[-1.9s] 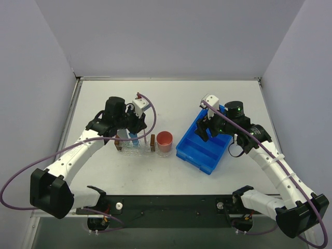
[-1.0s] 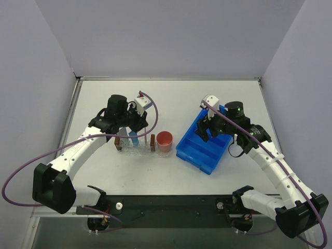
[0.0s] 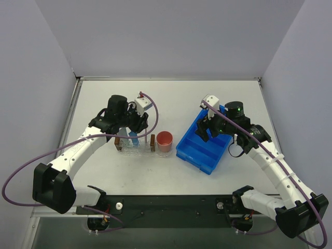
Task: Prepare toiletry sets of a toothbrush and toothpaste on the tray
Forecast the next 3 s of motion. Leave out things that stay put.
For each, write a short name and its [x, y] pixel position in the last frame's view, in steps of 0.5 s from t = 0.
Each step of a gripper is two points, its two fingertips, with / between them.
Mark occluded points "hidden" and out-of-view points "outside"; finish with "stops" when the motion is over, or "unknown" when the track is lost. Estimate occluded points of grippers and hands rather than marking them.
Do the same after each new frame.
robot's left gripper: [143, 121]/[148, 126] [140, 116]/[149, 127] [128, 110]/[142, 122] [100, 106]/[118, 111] [89, 107]/[108, 110] [91, 108]/[109, 111] [94, 111]/[112, 114]
robot's right gripper: [195, 132]/[204, 123] [195, 132]/[204, 123] [198, 130]/[207, 121] [207, 122]/[221, 114] [222, 116]/[240, 111] [235, 119]/[255, 115] [233, 119]/[252, 115]

